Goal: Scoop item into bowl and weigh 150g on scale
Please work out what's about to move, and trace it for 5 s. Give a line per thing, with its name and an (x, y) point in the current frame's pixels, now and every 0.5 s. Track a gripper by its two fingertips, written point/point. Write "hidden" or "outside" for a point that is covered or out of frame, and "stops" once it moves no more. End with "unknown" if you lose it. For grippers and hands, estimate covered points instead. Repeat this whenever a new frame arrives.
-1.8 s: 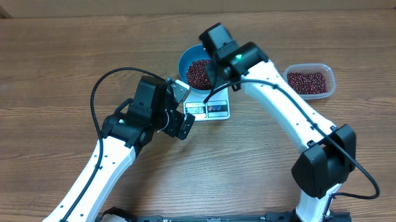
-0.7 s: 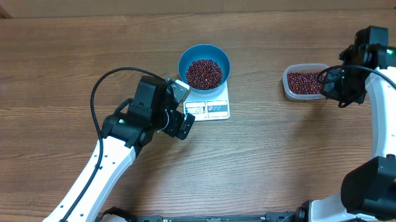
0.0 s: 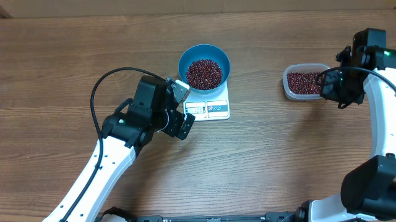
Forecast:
red measuring scoop: hidden (325, 80) (328, 75) (327, 73) (319, 81) (310, 82) (303, 81) (301, 80) (308, 79) (316, 79) (289, 67)
robot's right gripper: (327, 96)/(327, 96) (324, 94)/(324, 94) (324, 90)/(324, 90) (326, 87)/(326, 87) (318, 94)/(318, 94) (307, 96)/(307, 96) (298, 95)/(298, 95) (290, 95)/(290, 95) (302, 90)/(302, 90) (315, 92)/(315, 92) (301, 86)/(301, 86)

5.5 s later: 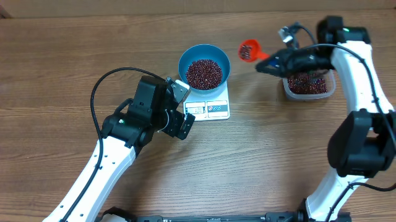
red measuring scoop: (253, 53) (220, 57) hidden hidden (325, 36) hidden hidden hidden hidden (306, 78) (314, 78)
robot's right gripper: (255, 68)/(255, 68) (223, 72)/(223, 72) (225, 68)/(225, 68) (225, 69)/(225, 69) (320, 57)/(320, 57) (324, 88)/(324, 88) (319, 93)/(319, 93) (304, 91)/(304, 91) (295, 94)/(295, 94) (299, 91)/(299, 91) (313, 91)/(313, 91)

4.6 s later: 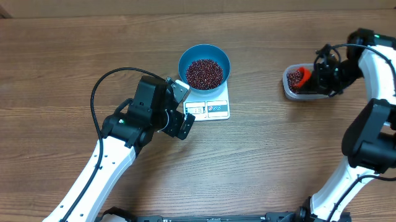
red measuring scoop: (306, 78) (316, 78) (316, 69) (267, 58) (228, 58) hidden hidden (239, 37) hidden hidden hidden
robot's right gripper: (302, 90)/(302, 90) (316, 91)/(316, 91) (316, 84)/(316, 84) (271, 74)/(271, 74) (230, 71)/(230, 71) (223, 69)/(223, 69) (224, 68)/(224, 68) (244, 58)/(244, 58) (320, 66)/(320, 66) (325, 91)/(325, 91) (320, 99)/(320, 99)

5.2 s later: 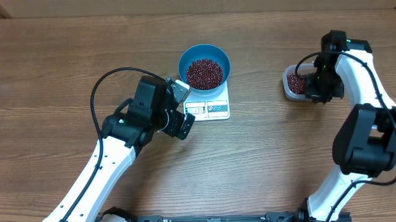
red measuring scoop: hidden hidden (308, 83) (313, 80) (318, 76) (297, 65) (257, 54) (236, 54) (224, 57) (216, 56) (215, 55)
robot's right gripper: (315, 102)/(315, 102) (302, 103)/(302, 103) (301, 98)/(301, 98) (308, 95)/(308, 95) (315, 93)/(315, 93) (297, 85)/(297, 85) (254, 75)/(254, 75) (227, 70)/(227, 70) (223, 76)/(223, 76) stops

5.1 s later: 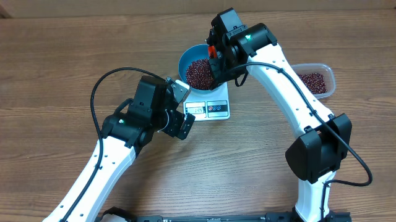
red measuring scoop: (215, 55) (215, 55) (215, 55) (218, 54) (222, 53) (222, 54) (219, 55) (218, 55) (218, 55) (223, 54) (223, 52)
robot's right gripper: (221, 76)/(221, 76) (221, 76)/(221, 76) (222, 75)/(222, 75) (224, 74)/(224, 74) (224, 74)/(224, 74) (226, 73)/(226, 73) (224, 76)/(224, 76) (225, 76)/(225, 76) (225, 76)/(225, 76) (229, 75)/(229, 75) (228, 73)/(228, 73)

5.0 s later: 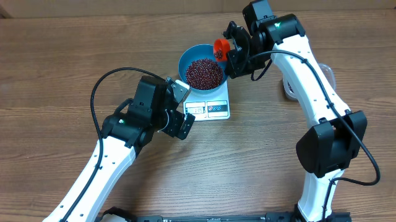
red measuring scoop: (223, 52) (221, 54) (219, 55) (224, 52) (228, 50) (248, 44) (289, 41) (308, 57) (323, 71) hidden (326, 65)
robot's right gripper: (228, 73)/(228, 73) (224, 76)/(224, 76) (228, 75)/(228, 75) (225, 75)/(225, 75) (233, 70)/(233, 70) (242, 64)/(242, 64) (311, 62)/(311, 62) (321, 87)/(321, 87) (316, 96)/(316, 96) (309, 92)/(309, 92) (314, 88)/(314, 88)

